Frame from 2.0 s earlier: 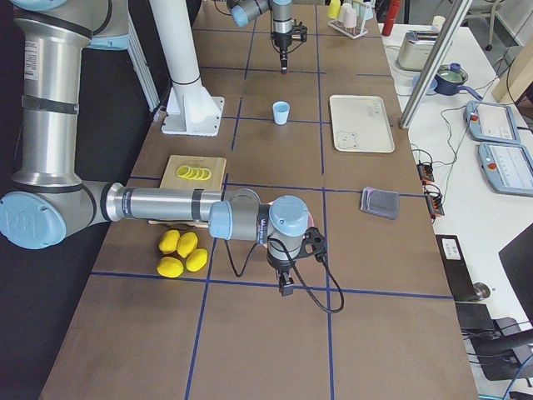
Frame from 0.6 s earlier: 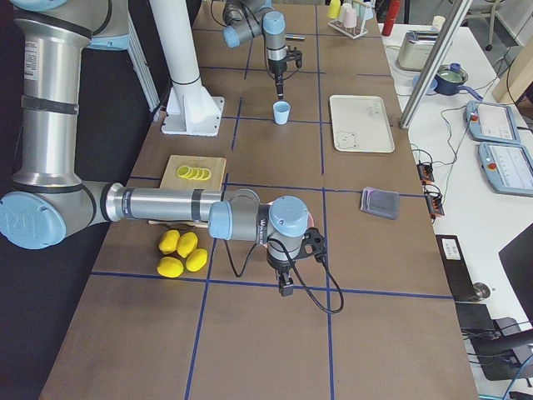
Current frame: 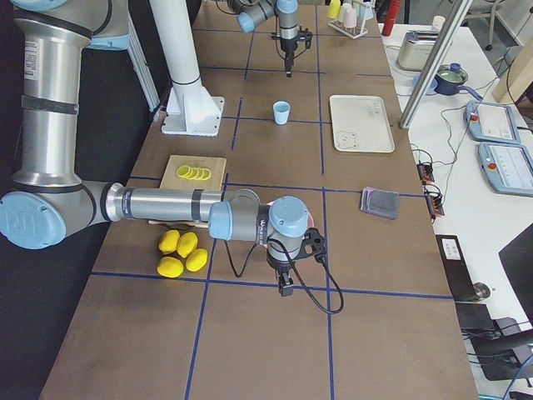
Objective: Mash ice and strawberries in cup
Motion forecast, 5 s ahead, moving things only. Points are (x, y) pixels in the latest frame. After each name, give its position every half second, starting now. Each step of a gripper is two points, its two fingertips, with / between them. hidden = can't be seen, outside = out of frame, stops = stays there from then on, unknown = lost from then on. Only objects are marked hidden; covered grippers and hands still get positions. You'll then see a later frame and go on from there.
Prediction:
steel muddler with black tip: (288, 36) (288, 36) (288, 36) (288, 36) (288, 36) (288, 36) (288, 36) (289, 36) (295, 37) (307, 41) (318, 45)
robot's left gripper: (297, 57)/(294, 68) (306, 22)/(302, 30) (298, 5)/(294, 13) (299, 13)/(297, 20) (299, 29)/(297, 36) (299, 34)/(297, 41) (298, 37)/(297, 42) (298, 39)/(298, 41) (305, 35)/(304, 37) (327, 28)/(324, 30) (331, 39)/(327, 40)

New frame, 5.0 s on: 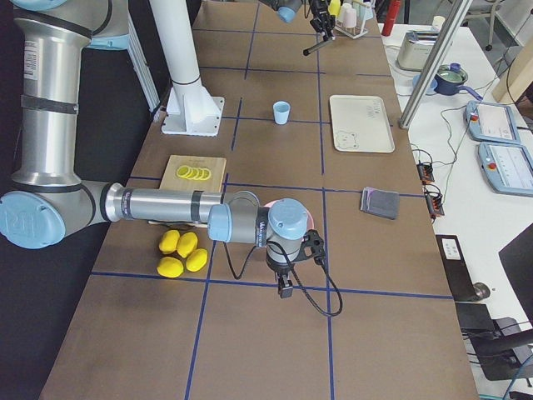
steel muddler with black tip: (319, 45) (309, 56) (300, 68) (293, 77) (288, 84) (284, 90) (281, 95) (288, 87) (296, 77) (296, 67) (296, 59)
robot's left gripper: (330, 41)/(326, 42) (313, 59)/(308, 60) (302, 61)/(296, 62) (296, 68)/(290, 69) (291, 74)/(284, 75) (285, 80)/(279, 81) (283, 84)/(277, 85) (293, 75)/(287, 76) (301, 63)/(294, 64) (302, 54)/(296, 56) (306, 55)/(301, 59)

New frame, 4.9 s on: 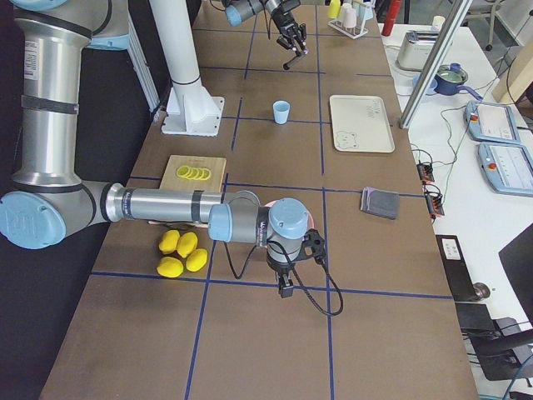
steel muddler with black tip: (295, 60) (299, 53) (299, 35) (293, 18) (290, 17) (289, 23) (288, 29) (288, 31) stops
robot's left gripper: (305, 54)/(300, 57) (311, 52)/(307, 56) (315, 31)/(312, 35) (306, 15)/(304, 19) (297, 17)/(297, 21) (299, 27)/(299, 30) (298, 30)/(298, 33) (298, 33)/(298, 36) (298, 36)/(298, 39) (298, 33)/(296, 40) (302, 12)/(299, 19)

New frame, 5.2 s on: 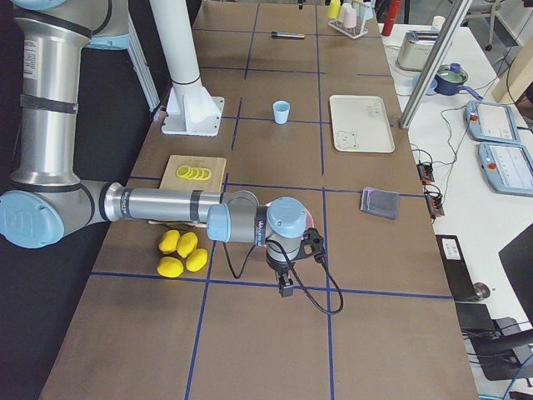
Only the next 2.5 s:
robot's left gripper: outside/(300, 6) outside outside outside stops

